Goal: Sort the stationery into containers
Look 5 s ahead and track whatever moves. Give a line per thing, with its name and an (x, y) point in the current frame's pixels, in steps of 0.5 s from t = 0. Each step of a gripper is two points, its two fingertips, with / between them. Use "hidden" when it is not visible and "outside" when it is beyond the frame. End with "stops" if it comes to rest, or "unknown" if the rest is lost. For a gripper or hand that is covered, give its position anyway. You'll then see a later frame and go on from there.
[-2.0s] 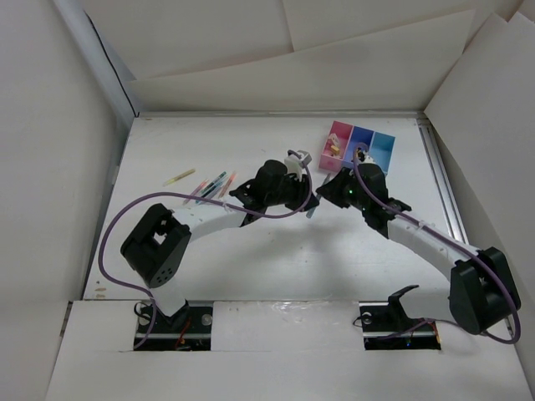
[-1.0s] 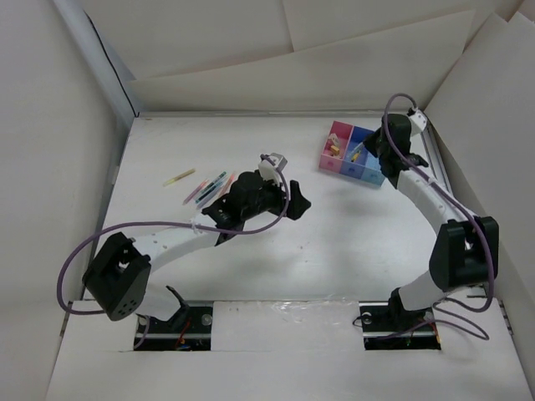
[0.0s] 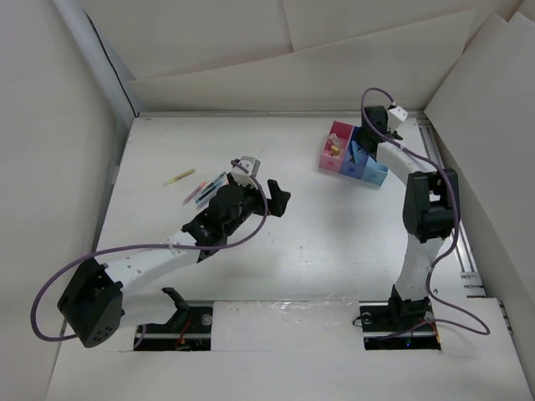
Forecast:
orange highlighter: hidden hidden (227, 185) hidden hidden hidden hidden hidden hidden (263, 190) (285, 198)
left gripper: (290, 195)/(272, 180) (278, 190)/(259, 177) (262, 197)/(246, 175) (244, 196)/(229, 179) (235, 189)/(220, 185) (238, 189)/(221, 187) (238, 189)/(222, 188) (238, 191)/(228, 191) (247, 194)/(242, 192) (265, 197)/(262, 194) (285, 207)/(282, 203)
right gripper: (354, 140)/(363, 147) (332, 164)/(340, 173) (318, 184)/(326, 195) (319, 189)/(327, 201) (321, 188)/(328, 201) (320, 188)/(328, 201) (319, 188)/(327, 200) (318, 188)/(326, 200) (313, 188)/(325, 201) (303, 190)/(324, 204) (292, 190)/(311, 200)

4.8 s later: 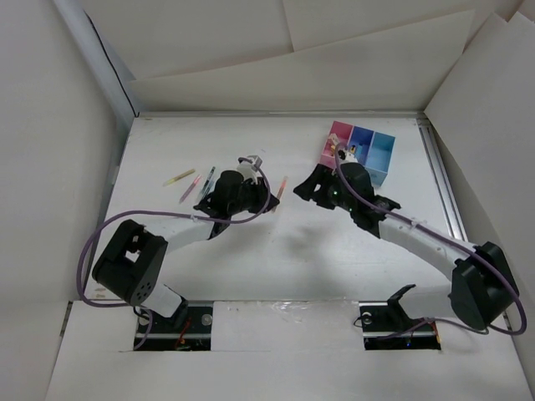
orange highlighter: (279, 194) (293, 205) (305, 197) (347, 161) (383, 138) (383, 150) (380, 159) hidden hidden hidden hidden
left gripper: (279, 202)/(276, 199) (292, 212)/(289, 209) (302, 212)/(286, 194) (300, 203)/(277, 181) (287, 193)/(264, 174) (273, 191)/(254, 172) (258, 189)/(241, 174) (241, 190)/(224, 183) (226, 192)/(209, 193) (226, 195)/(208, 198) (222, 198)/(204, 203)
right gripper: (293, 190)/(318, 203) (289, 189)/(302, 196) (301, 182)/(311, 189) (348, 150)/(355, 155) (387, 132)/(391, 136) (385, 145)/(389, 148) (369, 150)/(380, 159) (345, 163)/(355, 175) (323, 175)/(331, 189) (319, 179)/(327, 193) (317, 182)/(324, 196)

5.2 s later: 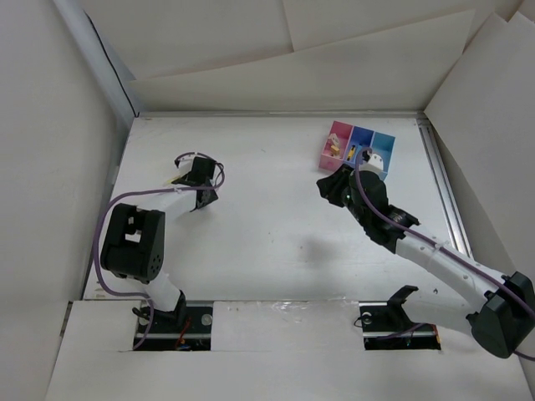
grey-purple pen: hidden hidden hidden hidden (220, 195) hidden (278, 200) (290, 203) (301, 196) (353, 158) (380, 144)
left gripper: (217, 198)/(201, 203) (219, 198)/(204, 202) (221, 200)/(208, 203) (225, 201)/(214, 203) (229, 201)/(223, 202) (249, 208)/(245, 205) (278, 207)/(275, 204) (292, 208)/(285, 203) (298, 207)/(276, 187) (294, 203)/(264, 180) (290, 200)/(259, 179)
right gripper: (317, 182)/(324, 196) (317, 182)/(324, 196) (318, 181)/(324, 195) (316, 182)/(324, 196) (308, 185)/(320, 199) (293, 188)/(315, 202) (284, 185)/(304, 196) (287, 190)/(296, 196) (297, 182)/(305, 189) (353, 148)/(359, 154) (382, 136)/(387, 140)

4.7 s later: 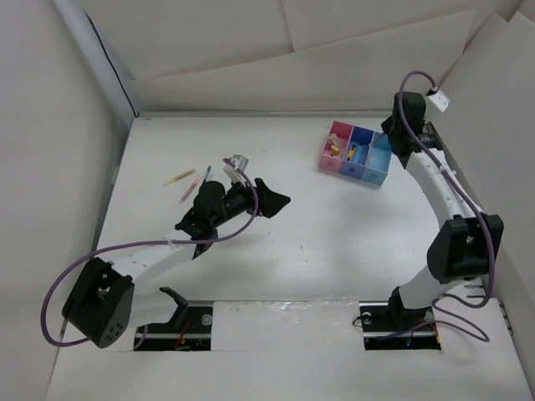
grey-purple pen: (382, 136) (379, 150) (375, 160) hidden hidden (384, 163) stops
left gripper: (291, 200)/(259, 179) (290, 200)/(259, 179) (289, 200)/(259, 179) (276, 198)/(252, 178) (258, 196)/(240, 177) (237, 192)/(220, 184) (219, 191)/(201, 193) (215, 196)/(199, 199) (216, 196)/(201, 200) (219, 197)/(207, 200) (221, 198)/(212, 200)
right gripper: (384, 129)/(389, 134) (381, 141)/(386, 145) (373, 145)/(382, 151) (367, 143)/(376, 153) (336, 159)/(345, 167) (310, 181)/(316, 193) (304, 182)/(311, 197) stops

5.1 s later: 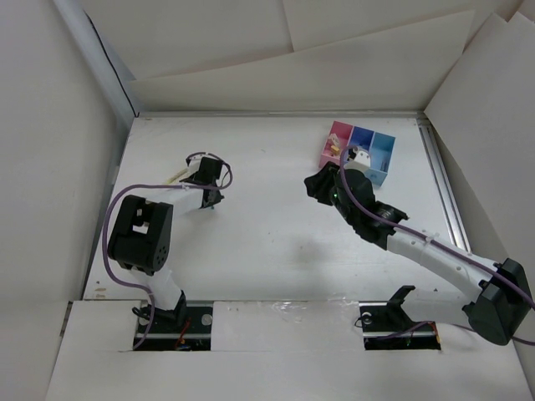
dark blue pen: (212, 192) (239, 193) (263, 192) (279, 194) (305, 177) (361, 147) (391, 141) (379, 155) hidden hidden (373, 157)
yellow highlighter: (176, 176) (159, 173) (146, 168) (141, 164) (140, 163) (139, 162) (139, 162) (139, 162) (139, 162) hidden (139, 162)
left gripper: (221, 198)/(212, 200) (243, 201)/(238, 200) (263, 203)/(260, 200) (277, 205)/(274, 202) (284, 206)/(267, 187) (285, 199)/(262, 175) (281, 192)/(260, 169) (278, 181)/(253, 161) (261, 162)/(238, 143) (221, 154)/(201, 151) (189, 161)/(168, 177)
right gripper: (304, 180)/(312, 195) (298, 183)/(314, 198) (287, 185)/(308, 197) (277, 184)/(285, 187) (304, 164)/(312, 169) (362, 138)/(367, 142) (393, 136)/(397, 139) (381, 148)/(386, 151) (358, 150)/(365, 158) (329, 165)/(337, 176) (308, 180)/(315, 193)

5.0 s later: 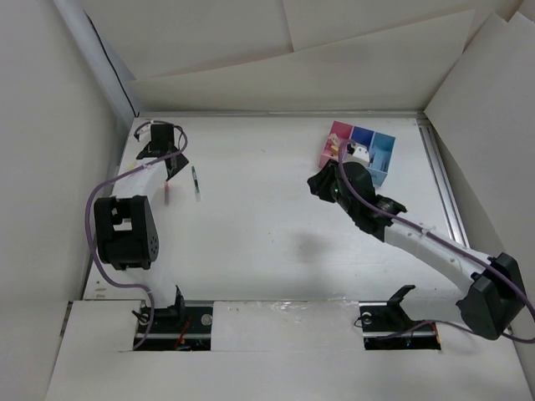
pink highlighter: (166, 191) (166, 191) (166, 191) (166, 191) (170, 185) (171, 185) (172, 185) (180, 162) (247, 165) (283, 178) (297, 184)
left gripper: (189, 161)/(168, 178) (185, 179)/(160, 193) (183, 185)/(160, 197) (183, 188)/(163, 198) (176, 192)/(167, 195) (174, 193)/(168, 195) (175, 194)/(169, 195) (187, 176)/(181, 176) (251, 177)/(247, 175) (283, 191)/(280, 188) (297, 197)/(294, 193)
right gripper: (308, 180)/(315, 193) (308, 180)/(315, 192) (308, 179)/(316, 192) (308, 179)/(316, 192) (310, 178)/(318, 191) (313, 175)/(321, 189) (315, 175)/(324, 189) (303, 181)/(322, 195) (292, 184)/(321, 197) (290, 180)/(311, 190) (291, 178)/(305, 186)

